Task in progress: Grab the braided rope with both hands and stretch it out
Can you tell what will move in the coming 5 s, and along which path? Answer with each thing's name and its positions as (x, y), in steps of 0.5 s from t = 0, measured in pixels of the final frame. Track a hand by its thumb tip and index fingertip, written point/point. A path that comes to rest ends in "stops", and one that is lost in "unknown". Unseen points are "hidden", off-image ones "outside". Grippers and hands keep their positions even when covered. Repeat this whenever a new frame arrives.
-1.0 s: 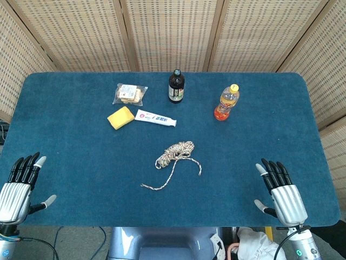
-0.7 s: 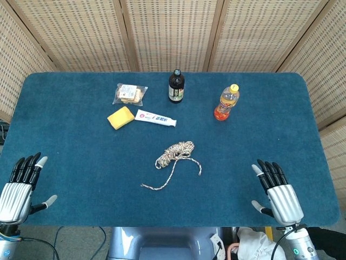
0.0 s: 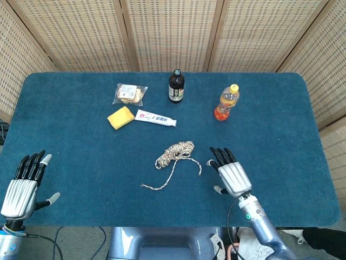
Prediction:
left robot hand: (59, 193)/(51, 155) (61, 191)/(54, 152) (64, 190)/(58, 152) (65, 191)/(60, 153) (66, 192)/(61, 153) (66, 192)/(62, 153) (67, 192)/(62, 154) (73, 193)/(71, 157) (104, 195)/(111, 173) (134, 192)/(141, 178) (148, 186)/(153, 180)
right robot hand: (215, 187)/(208, 164) (185, 176)/(178, 170) (187, 172)/(182, 167) (190, 172)/(185, 169) (192, 171)/(189, 169) (192, 170)/(189, 168) stops

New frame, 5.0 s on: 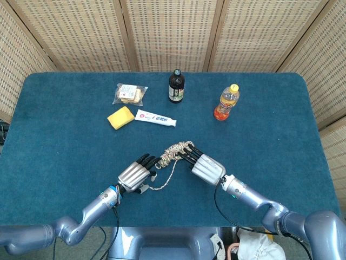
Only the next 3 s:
braided rope bundle: (174, 158) (174, 158) (174, 157) (174, 156) (173, 156) (168, 154) (156, 148)
left robot hand: (148, 186)/(153, 180) (148, 190)/(152, 184) (149, 189)/(151, 186) (148, 188)/(149, 185) (139, 182)/(140, 178) (111, 163)/(112, 159) (74, 145)/(73, 141)
right robot hand: (193, 169)/(190, 166) (194, 168)/(191, 166) (195, 167)/(193, 165) (195, 167)/(193, 165) (197, 166)/(195, 164) (204, 160)/(202, 158) (220, 151)/(217, 149)

